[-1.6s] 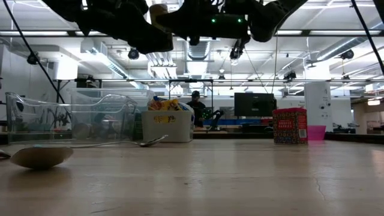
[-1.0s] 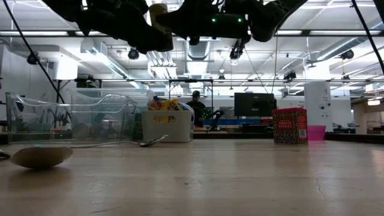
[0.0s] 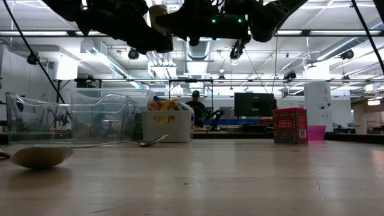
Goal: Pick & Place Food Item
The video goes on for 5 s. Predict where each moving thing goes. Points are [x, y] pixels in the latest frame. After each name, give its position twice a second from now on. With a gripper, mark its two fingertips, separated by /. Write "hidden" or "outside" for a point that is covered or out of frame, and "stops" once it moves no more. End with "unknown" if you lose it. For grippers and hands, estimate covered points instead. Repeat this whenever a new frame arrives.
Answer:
small spice jar: [161, 26] [160, 26] [160, 26] [161, 26] [161, 26] [161, 26] [161, 26] [161, 27] [160, 27] [153, 27] [141, 35]
robot's left gripper: [170, 47]/[167, 42] [169, 47]/[167, 42] [170, 48]/[167, 42] [170, 47]/[167, 41] [170, 47]/[168, 41] [170, 48]/[167, 41] [169, 48]/[167, 41] [169, 48]/[167, 42] [169, 49]/[167, 42] [162, 51]/[162, 47] [138, 51]/[144, 50]
robot's right gripper: [156, 20]/[159, 24] [156, 20]/[159, 25] [156, 20]/[159, 25] [157, 20]/[159, 24] [157, 20]/[159, 25] [157, 20]/[159, 25] [157, 21]/[159, 25] [156, 20]/[160, 27] [154, 16]/[161, 29] [164, 15]/[171, 30] [181, 43]/[191, 54]

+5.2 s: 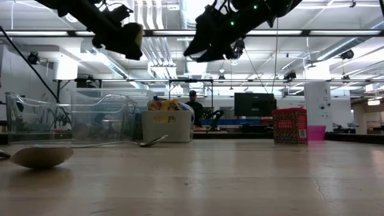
small spice jar: [134, 40] [128, 64] [117, 85] [109, 95] [106, 111] [108, 128] stops
robot's left gripper: [133, 55]/[141, 55] [126, 73]/[135, 75] [113, 95]/[123, 95] [103, 99]/[113, 99] [105, 112]/[115, 112] [102, 109]/[119, 109] [102, 108]/[122, 108] [109, 91]/[127, 89] [136, 43]/[141, 36] [142, 25]/[141, 19] [142, 25]/[141, 19]
robot's right gripper: [184, 55]/[196, 63] [197, 74]/[212, 77] [197, 74]/[212, 77] [197, 74]/[212, 77] [197, 74]/[212, 77] [197, 74]/[212, 77] [198, 75]/[212, 77] [199, 75]/[213, 79] [225, 85]/[240, 87] [264, 85]/[279, 85] [281, 104]/[296, 102]

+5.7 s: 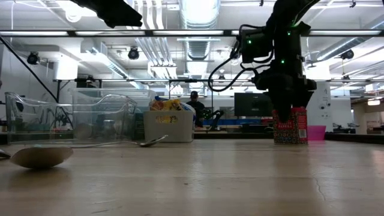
robot's right gripper: [284, 123]/[298, 121] [284, 124]/[299, 121] [283, 124]/[298, 121] [283, 124]/[297, 121] [284, 123]/[292, 121] stops

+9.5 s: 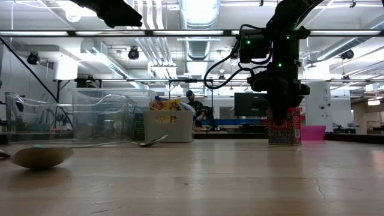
red smoked paprika tin: [284, 126] [280, 124] [258, 109] [217, 75] [182, 36] [168, 17] [162, 22] [166, 21] [167, 18] [169, 23] [173, 30]
robot's left gripper: [142, 25]/[141, 19] [142, 25]/[141, 19] [142, 25]/[141, 19] [142, 25]/[141, 19] [142, 30]/[141, 24] [147, 30]/[148, 25] [148, 35]/[148, 31] [146, 41]/[145, 38] [149, 24]/[144, 16] [146, 38]/[141, 34] [147, 35]/[143, 31]
robot's right gripper: [279, 126]/[286, 125] [277, 126]/[285, 124] [256, 110]/[264, 109] [211, 74]/[217, 76] [178, 29]/[182, 34] [166, 13]/[170, 19] [158, 16]/[162, 21] [162, 14]/[166, 19] [163, 11]/[167, 16] [167, 23]/[173, 26] [167, 24]/[173, 27]

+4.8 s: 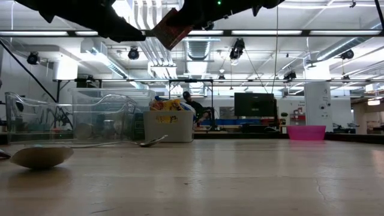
red smoked paprika tin: [172, 29] [173, 32] [173, 33] [165, 21] [162, 21] [160, 23] stops
robot's left gripper: [146, 39]/[141, 35] [149, 35]/[145, 30] [149, 36]/[144, 30] [147, 42]/[142, 36] [150, 30]/[147, 23] [150, 30]/[147, 23] [150, 31]/[147, 25] stops
robot's right gripper: [167, 23]/[173, 26] [168, 27]/[174, 30] [168, 28]/[174, 31] [163, 15]/[167, 20] [157, 17]/[160, 22] [155, 16]/[159, 20] [155, 16]/[159, 21] stops

